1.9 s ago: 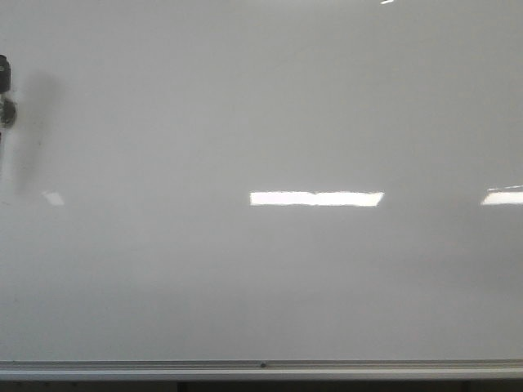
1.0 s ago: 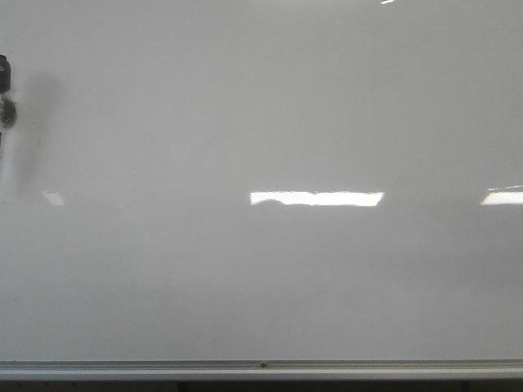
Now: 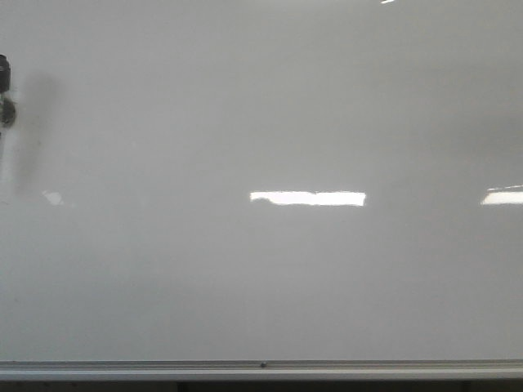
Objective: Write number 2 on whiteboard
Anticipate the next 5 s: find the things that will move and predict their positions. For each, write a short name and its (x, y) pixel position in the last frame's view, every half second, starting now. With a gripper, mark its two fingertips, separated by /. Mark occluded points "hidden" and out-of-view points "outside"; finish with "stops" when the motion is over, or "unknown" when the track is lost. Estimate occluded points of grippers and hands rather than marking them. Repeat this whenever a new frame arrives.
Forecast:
black whiteboard marker with taped magnet: (4, 108) (4, 108) (4, 108) (4, 108) (4, 108) (4, 108) (4, 108) (4, 106) (1, 56) (36, 73) (182, 84)
left gripper: outside outside outside outside outside outside (30, 139)/(2, 137) (27, 122)/(7, 150) outside (11, 124)/(10, 105) (130, 162)/(141, 139)

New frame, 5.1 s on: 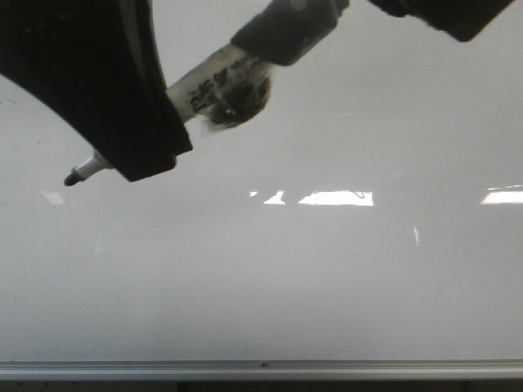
black whiteboard marker with taped magnet: (211, 87) (224, 62) (221, 64) (340, 58) (460, 52) (500, 56) (482, 46) (454, 58) (474, 76) (486, 90) (466, 83)
left gripper: (154, 170)/(168, 145) (171, 145)/(186, 121) (169, 149)/(184, 123) outside outside outside outside outside outside outside outside
right gripper: (451, 29)/(394, 10) (326, 55)/(295, 24) (317, 49)/(293, 23) outside outside outside outside (479, 66)/(482, 23) (501, 91)/(496, 45) (513, 112)/(507, 62) (514, 110)/(516, 85)

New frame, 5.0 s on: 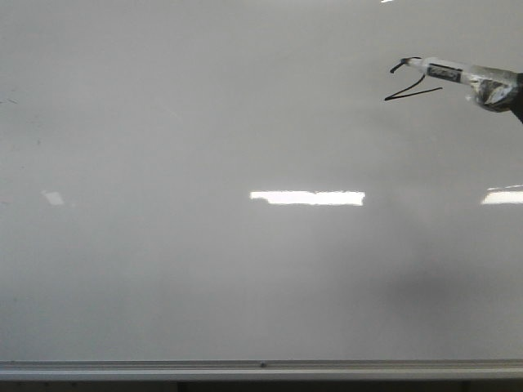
black whiteboard marker with taped magnet: (473, 78) (383, 143) (370, 112) (368, 106) (291, 128) hidden hidden hidden (7, 85) (7, 90) (7, 90)
left gripper: outside (135, 26)/(123, 7) (355, 192)/(324, 133) (327, 149)/(331, 124) (244, 158)/(255, 137) outside outside outside (26, 83)/(11, 101) outside outside
right gripper: (516, 105)/(520, 82) (489, 173)/(477, 124) (478, 154)/(468, 94) (476, 152)/(467, 91) (498, 157)/(461, 107) outside outside outside outside outside outside

